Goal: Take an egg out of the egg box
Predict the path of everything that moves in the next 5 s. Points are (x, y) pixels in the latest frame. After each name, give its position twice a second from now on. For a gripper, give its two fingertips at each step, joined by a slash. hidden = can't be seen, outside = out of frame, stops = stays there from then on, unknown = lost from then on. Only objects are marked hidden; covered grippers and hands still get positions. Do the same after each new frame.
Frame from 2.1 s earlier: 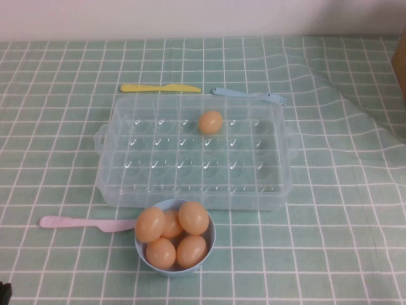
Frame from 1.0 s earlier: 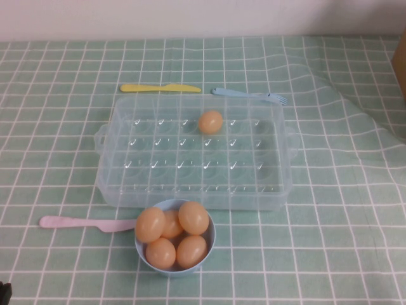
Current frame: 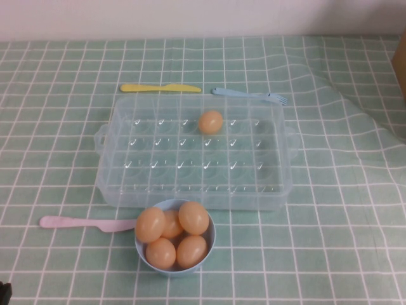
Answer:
robot's right gripper: outside outside (281, 192)/(281, 192) (193, 155)/(202, 152) (184, 120)/(217, 121) (196, 112)/(228, 113) (197, 115)/(228, 116) (198, 118)/(228, 118) (198, 118)/(227, 117) (202, 118)/(225, 116) (207, 102)/(231, 102)

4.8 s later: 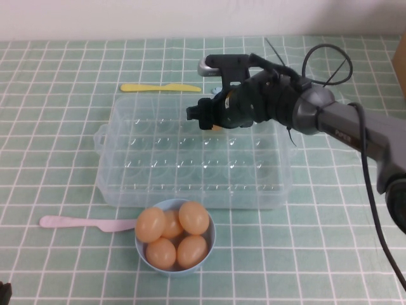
brown egg: (215, 118) (213, 109) (225, 199) (197, 238) (178, 238) (177, 235) (178, 234) (183, 244) (180, 253) (176, 254) (175, 253)
robot's right gripper: (204, 117)/(227, 116) (198, 111)/(225, 105) (207, 202)/(237, 186) (177, 256)/(204, 236) (155, 251)/(180, 230) (157, 249)/(181, 227) (159, 246)/(183, 224) (159, 246)/(184, 223) (159, 247)/(185, 222) (164, 227)/(186, 206) (264, 235)/(264, 234)

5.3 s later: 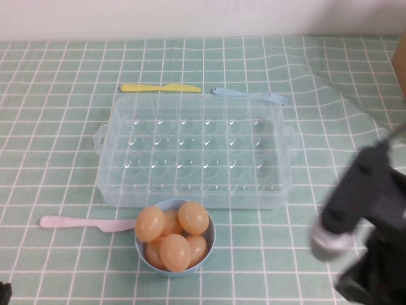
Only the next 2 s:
robot's right gripper: (347, 285)/(347, 285) (369, 292)/(369, 292) outside outside outside

